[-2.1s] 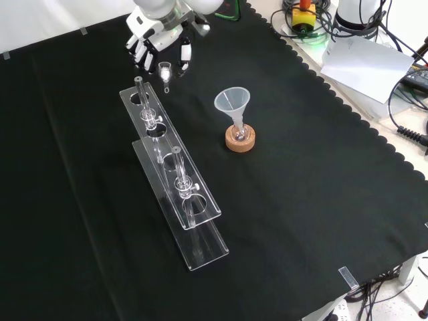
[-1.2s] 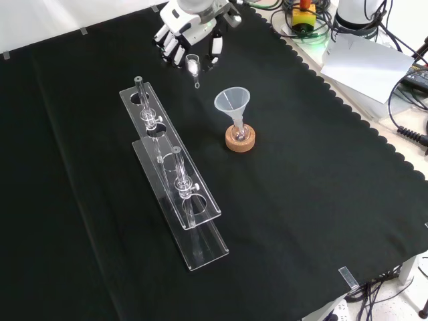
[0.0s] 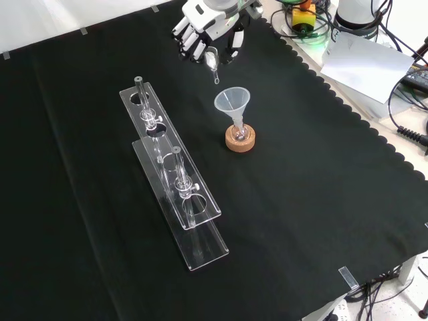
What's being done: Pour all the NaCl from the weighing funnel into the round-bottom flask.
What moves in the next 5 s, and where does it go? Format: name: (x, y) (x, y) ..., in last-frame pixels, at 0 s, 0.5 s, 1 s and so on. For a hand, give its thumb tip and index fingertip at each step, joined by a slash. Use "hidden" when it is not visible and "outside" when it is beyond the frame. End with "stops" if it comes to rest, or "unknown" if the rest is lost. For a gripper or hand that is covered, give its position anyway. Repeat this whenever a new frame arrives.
glass weighing funnel: (213, 62) (222, 61) (225, 64) (225, 66) (224, 67) (224, 67) (224, 67) (226, 66) (226, 64) (223, 65) (220, 65)
white five-fingered robot hand: (226, 62)/(199, 62) (235, 60)/(209, 60) (238, 64)/(212, 64) (238, 66)/(211, 67) (237, 66)/(210, 68) (236, 66)/(210, 68) (236, 66)/(211, 68) (237, 64)/(212, 66) (237, 63)/(211, 64) (235, 62)/(208, 65) (234, 62)/(205, 65)

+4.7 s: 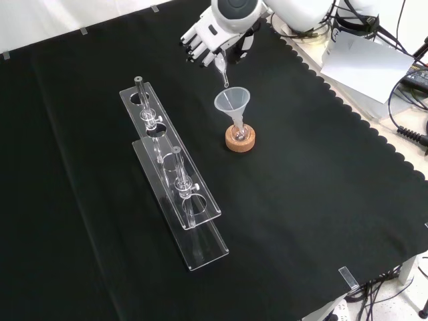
glass weighing funnel: (221, 66) (219, 65) (221, 68) (223, 71) (224, 72) stops
white five-fingered robot hand: (234, 62)/(207, 65) (233, 62)/(205, 65) (234, 65)/(206, 69) (234, 68)/(208, 72) (234, 68)/(210, 73) (234, 68)/(211, 73) stops

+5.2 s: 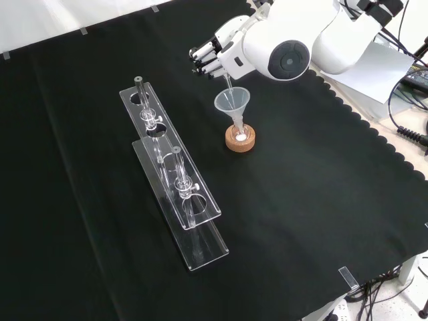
white five-fingered robot hand: (234, 67)/(213, 76) (234, 68)/(213, 76) (234, 68)/(213, 77) (233, 68)/(213, 78) (234, 69)/(213, 79) (235, 69)/(214, 80) (235, 71)/(215, 82) (236, 71)/(216, 83) (237, 72)/(217, 84) (236, 71)/(216, 82) (235, 71)/(214, 80)

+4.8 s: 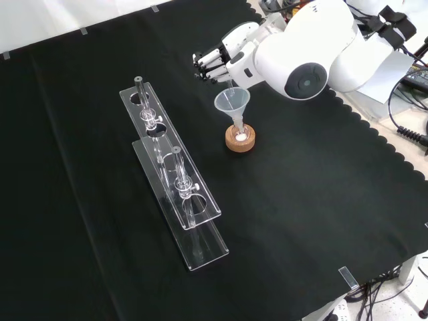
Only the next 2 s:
glass weighing funnel: (229, 79) (226, 78) (223, 76) (218, 73) (213, 70)
white five-fingered robot hand: (235, 71)/(215, 80) (235, 70)/(212, 78) (233, 69)/(209, 76) (228, 67)/(204, 73) (225, 65)/(198, 70)

